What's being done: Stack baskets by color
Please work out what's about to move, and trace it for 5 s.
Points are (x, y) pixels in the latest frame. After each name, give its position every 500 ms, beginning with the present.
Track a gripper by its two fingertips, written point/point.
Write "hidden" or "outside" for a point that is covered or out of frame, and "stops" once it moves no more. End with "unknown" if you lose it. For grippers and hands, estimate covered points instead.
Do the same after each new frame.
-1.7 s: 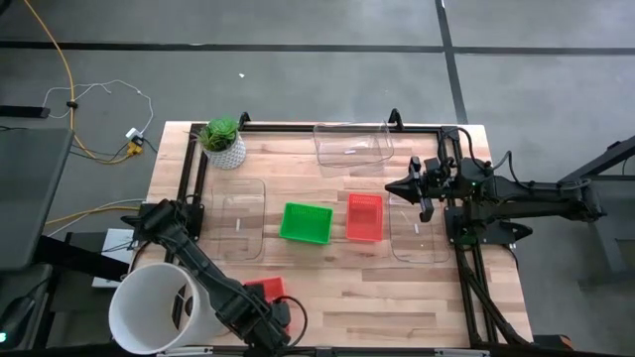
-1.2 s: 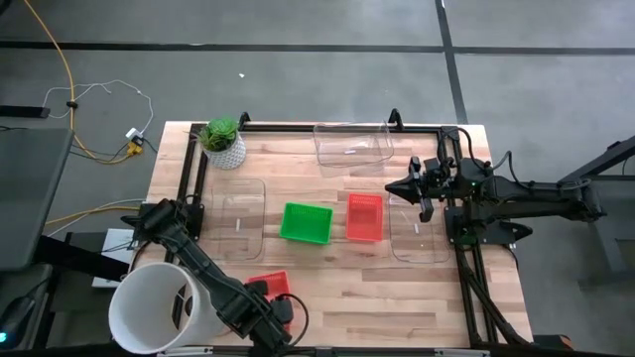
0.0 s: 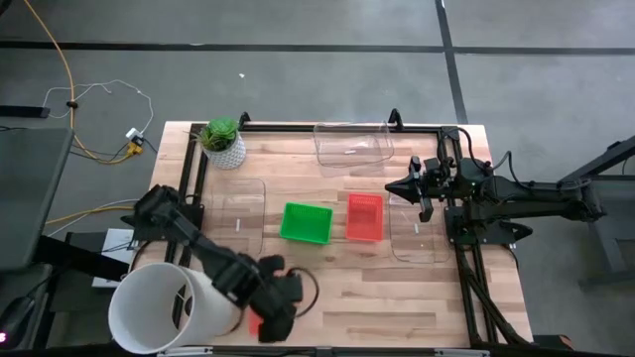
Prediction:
red plastic basket: (364, 217) (364, 217) (364, 217) (364, 217) (364, 217) (364, 217) (364, 217) (364, 217) (364, 217) (363, 218) (335, 227)
robot's left gripper: (288, 300)/(288, 309) (324, 232)/(324, 232) (323, 215)/(323, 215) (308, 204)/(308, 204) (297, 209)/(297, 209) (285, 200)/(285, 200) (284, 201)/(284, 201) (284, 204)/(284, 204) (284, 202)/(284, 202) (285, 199)/(285, 199) (281, 206)/(281, 206)
robot's right gripper: (385, 187)/(385, 187) (385, 186)/(385, 186) (386, 184)/(386, 184) (388, 175)/(388, 175) (388, 176)/(388, 176) (369, 179)/(369, 179) (358, 216)/(358, 216) (363, 248)/(366, 236) (361, 248)/(363, 233) (361, 243)/(361, 242) (341, 249)/(341, 249)

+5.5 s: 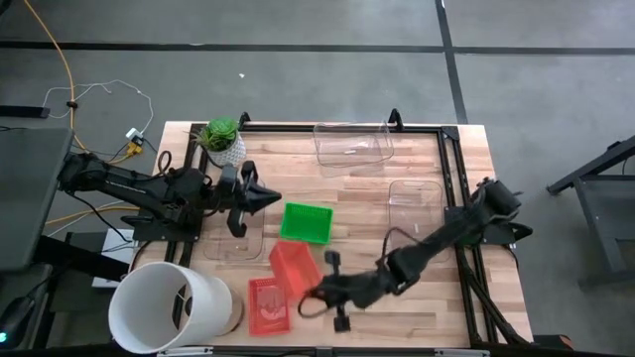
red plastic basket: (269, 305) (269, 305) (273, 303) (276, 301) (277, 300) stops
red plastic basket: (296, 269) (278, 290) (277, 295) (277, 299) stops
robot's left gripper: (281, 196)/(281, 196) (282, 192)/(282, 192) (282, 192)/(282, 192) (282, 190)/(282, 190) (282, 190)/(282, 190) (282, 190)/(282, 190) (284, 189)/(284, 189) (300, 227)/(300, 227) (265, 289)/(265, 289) (260, 295)/(260, 295) (276, 279)/(276, 279)
robot's right gripper: (305, 295)/(305, 295) (281, 317)/(281, 317) (275, 326)/(275, 326) (281, 326)/(281, 326) (279, 332)/(278, 317) (332, 305)/(330, 294) (372, 279)/(372, 279) (385, 264)/(385, 264) (381, 256)/(381, 256) (379, 251)/(379, 251) (379, 251)/(379, 251)

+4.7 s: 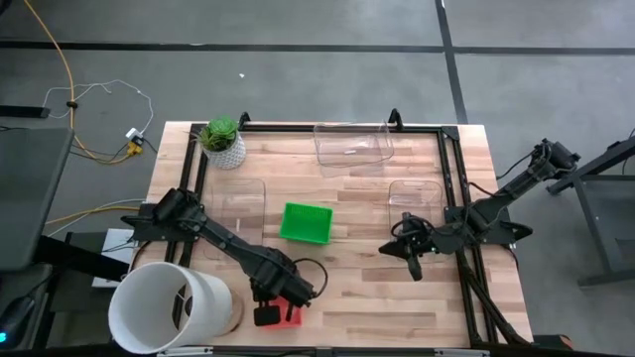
robot's left gripper: (262, 294)/(262, 294) (295, 263)/(295, 263) (314, 210)/(314, 210) (300, 209)/(300, 209) (283, 210)/(283, 210) (287, 203)/(287, 203) (287, 202)/(287, 202) (287, 202)/(287, 202) (287, 202)/(287, 202) (283, 216)/(283, 216) (284, 211)/(284, 211)
robot's right gripper: (379, 251)/(379, 251) (378, 251)/(378, 251) (375, 246)/(375, 246) (374, 242)/(374, 242) (373, 235)/(373, 235) (369, 223)/(369, 223) (378, 208)/(378, 208) (388, 222)/(394, 219) (375, 211)/(384, 205) (359, 180)/(362, 167) (359, 176)/(357, 165)

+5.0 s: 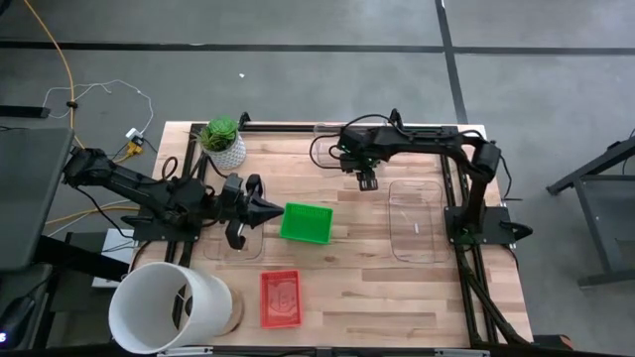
clear plastic container: (353, 144) (348, 134) (345, 124) (356, 128) (396, 179) (427, 208) (441, 214) (438, 216) (430, 218) stops
robot's right gripper: (359, 176)/(357, 165) (355, 169)/(355, 169) (341, 145)/(341, 145) (355, 149)/(355, 149) (380, 200)/(380, 200) (399, 225)/(399, 225) (409, 221)/(409, 221) (407, 224)/(407, 224) (402, 226)/(404, 225) (391, 216)/(407, 209) (394, 212)/(407, 203)

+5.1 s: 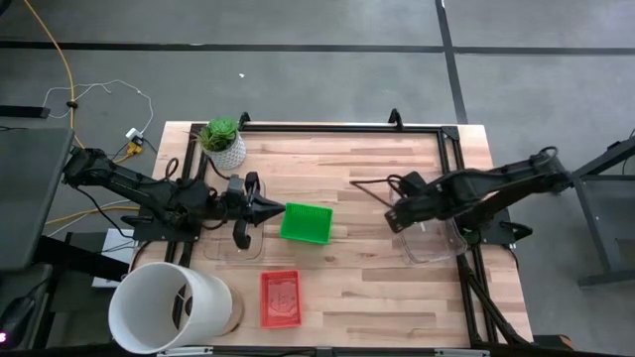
clear plastic container: (428, 218) (428, 218) (428, 218) (428, 218) (428, 218) (428, 218) (428, 218) (428, 218) (424, 221) (418, 225) (416, 226)
robot's left gripper: (286, 208)/(286, 208) (286, 207)/(286, 207) (286, 206)/(286, 206) (286, 206)/(286, 206) (286, 206)/(286, 206) (286, 208)/(286, 208) (288, 187)/(288, 187) (301, 180)/(301, 180) (302, 182)/(302, 182) (303, 187)/(303, 187) (302, 195)/(302, 195)
robot's right gripper: (396, 211)/(406, 205) (391, 198)/(391, 198) (385, 195)/(385, 195) (382, 195)/(382, 195) (379, 196)/(379, 196) (380, 199)/(380, 199) (392, 193)/(392, 193) (397, 204)/(397, 204) (414, 243)/(414, 243) (388, 257)/(388, 257) (396, 222)/(396, 222)

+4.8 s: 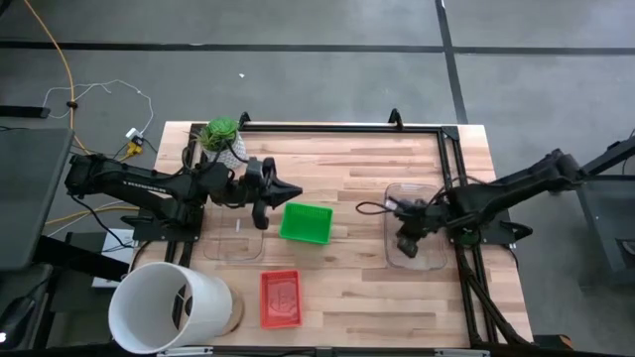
clear plastic container: (235, 219) (235, 219) (235, 219) (235, 219) (235, 219) (235, 219) (232, 219) (232, 190) (271, 175) (301, 170) (320, 182)
robot's left gripper: (302, 190)/(302, 190) (299, 199)/(299, 199) (292, 197)/(292, 197) (282, 194)/(283, 198) (255, 199)/(264, 205) (258, 217)/(268, 221) (262, 221)/(264, 222) (258, 206)/(258, 206) (275, 188)/(275, 188) (320, 193)/(320, 193) (329, 199)/(329, 199)
robot's right gripper: (394, 238)/(394, 238) (378, 201)/(378, 201) (369, 193)/(369, 193) (369, 194)/(369, 194) (369, 192)/(369, 192) (369, 193)/(369, 193) (369, 193)/(369, 193) (369, 193)/(369, 193) (368, 183)/(368, 182) (358, 166)/(369, 159) (353, 158)/(365, 153)

